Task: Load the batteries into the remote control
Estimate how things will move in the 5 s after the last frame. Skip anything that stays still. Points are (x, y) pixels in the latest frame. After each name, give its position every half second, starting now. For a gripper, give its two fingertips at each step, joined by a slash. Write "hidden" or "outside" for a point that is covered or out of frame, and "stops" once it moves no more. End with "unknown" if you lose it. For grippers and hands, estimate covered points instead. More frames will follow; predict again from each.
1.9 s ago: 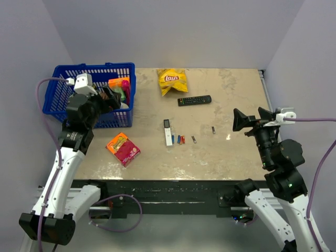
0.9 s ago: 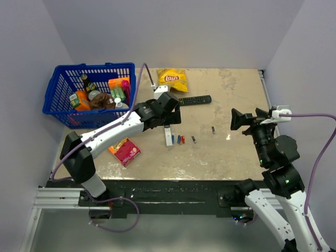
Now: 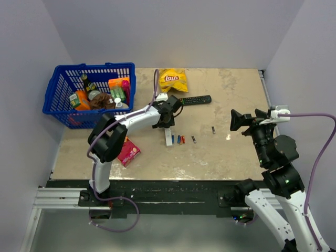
white remote control: (168, 132) (168, 132) (167, 134) (167, 125) (169, 113) (174, 112) (175, 114) stops
white battery cover: hidden hidden hidden hidden (171, 114) (176, 113) (177, 115) stops
robot's left gripper: (157, 125)/(168, 124) (161, 127)/(171, 125) (163, 127)/(168, 127) (163, 113)/(168, 112) (170, 101)/(174, 102) (176, 100)/(178, 102) (178, 105)/(179, 108) (165, 101)/(170, 110) (164, 102)/(171, 113) (168, 103)/(173, 115) (174, 109)/(174, 120)
robot's right gripper: (232, 109)/(254, 108) (232, 109)/(254, 108) (230, 110)/(252, 109) (203, 120)/(220, 112) (186, 135)/(192, 123) (179, 136)/(181, 123) (168, 137)/(168, 132) (170, 135)/(170, 131) (174, 131)/(176, 127) (173, 133)/(175, 129) (173, 135)/(175, 131)

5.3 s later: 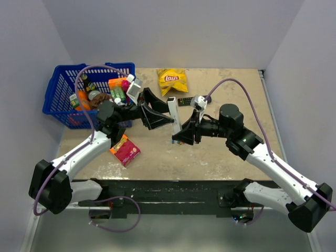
white remote control: (175, 117) (174, 117) (172, 118) (171, 119) (168, 118) (167, 119) (167, 119) (167, 117) (161, 103) (154, 106) (149, 115)
white battery cover: (176, 117) (175, 118) (174, 118) (173, 119) (170, 118) (169, 119) (169, 120) (169, 120) (172, 131) (187, 128) (201, 133)
robot's left gripper: (174, 109)/(174, 119) (174, 110)/(174, 116) (174, 110)/(173, 118) (173, 112)/(172, 116) (168, 110)/(168, 114) (168, 112)/(168, 117) (169, 111)/(169, 116) (168, 109)/(168, 114) (162, 95)/(162, 99) (149, 97)/(151, 101) (149, 111)/(150, 116)
robot's right gripper: (173, 136)/(174, 132) (172, 138)/(173, 134) (171, 137)/(173, 132) (171, 137)/(172, 133) (174, 140)/(177, 125) (170, 126)/(173, 117) (169, 125)/(170, 120) (169, 125)/(170, 120) (173, 141)/(173, 137) (184, 130)/(187, 128) (201, 137)/(206, 137)

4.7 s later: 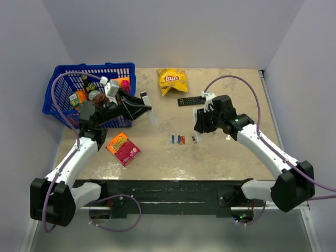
white remote control: (149, 109) (149, 120) (151, 122) (154, 123) (160, 123) (163, 121) (168, 117) (173, 112) (177, 108) (176, 109) (169, 111)
white battery cover: (197, 125) (204, 138) stops
robot's left gripper: (149, 102)/(151, 106) (149, 113)/(150, 118) (151, 115)/(152, 121) (155, 116)/(155, 121) (162, 115)/(161, 120) (164, 114)/(163, 119) (165, 114)/(164, 119) (156, 96)/(165, 102) (170, 105)/(183, 105) (178, 109)/(185, 109) (168, 109)/(172, 108)
robot's right gripper: (195, 129)/(199, 127) (202, 140)/(206, 140) (198, 142)/(209, 141) (182, 127)/(193, 118) (170, 138)/(173, 121) (164, 139)/(165, 124) (164, 134)/(165, 130) (175, 124)/(178, 120) (178, 124)/(182, 120) (179, 123)/(183, 120) (176, 130)/(187, 121)

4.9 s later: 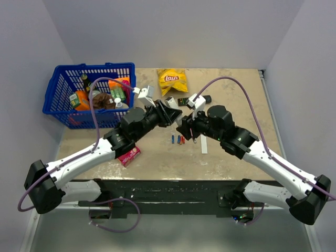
white remote control: (175, 111) (153, 109) (154, 121) (153, 121) (154, 122) (154, 122) (153, 123) (151, 124) (151, 124) (151, 123) (153, 118)
blue battery: (173, 139) (173, 139) (173, 139) (173, 139) (173, 139) (173, 139) (173, 139) (173, 139) (173, 139) (173, 138) (173, 122)
robot's left gripper: (177, 110)/(180, 110) (152, 105)/(155, 105) (156, 118)/(158, 119) (155, 117)/(157, 119) (155, 117)/(157, 118) (155, 118)/(157, 119) (154, 120)/(156, 121) (153, 120)/(155, 121) (152, 120)/(155, 121) (152, 120)/(155, 121) (154, 115)/(156, 115)
robot's right gripper: (177, 128)/(184, 121) (178, 131)/(195, 123) (189, 128)/(203, 126) (199, 132)/(207, 131) (200, 133)/(205, 132) (185, 138)/(189, 137) (178, 137)/(180, 136) (171, 135)/(174, 135) (172, 137)/(175, 137) (172, 136)/(173, 136) (170, 115)/(171, 115)

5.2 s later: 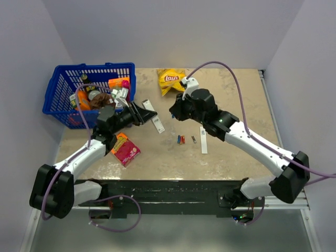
white remote control: (153, 116) (156, 113) (156, 111) (156, 110) stops
blue battery: (172, 114) (163, 115) stops
robot's left gripper: (154, 112)/(156, 112) (157, 109)/(159, 108) (157, 108)/(159, 107) (157, 107)/(159, 106) (157, 106)/(159, 105) (157, 106)/(159, 105) (157, 106)/(159, 105) (157, 105)/(159, 104) (158, 106)/(159, 105) stops
robot's right gripper: (171, 109)/(172, 109) (160, 110)/(161, 110) (159, 113)/(160, 112) (160, 112)/(161, 111) (160, 114)/(161, 113) (160, 115)/(161, 114) (160, 116)/(162, 114) (159, 116)/(161, 114) (158, 118)/(162, 114) (156, 121)/(163, 114) (157, 119)/(166, 110)

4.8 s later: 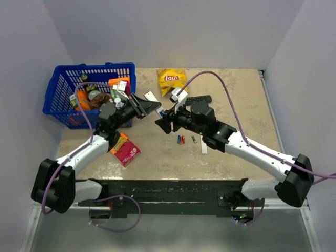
robot's left gripper: (159, 104)/(160, 103) (161, 106)/(163, 105) (164, 105)/(165, 105) (165, 105)/(166, 104) (165, 104)/(166, 104) stops
robot's right gripper: (156, 121)/(164, 113) (165, 109)/(174, 99) (172, 120)/(175, 103) (168, 116)/(167, 108) (164, 116)/(163, 111) (163, 117)/(162, 113) (162, 116)/(162, 113) (163, 113)/(162, 108) (165, 115)/(165, 110) stops

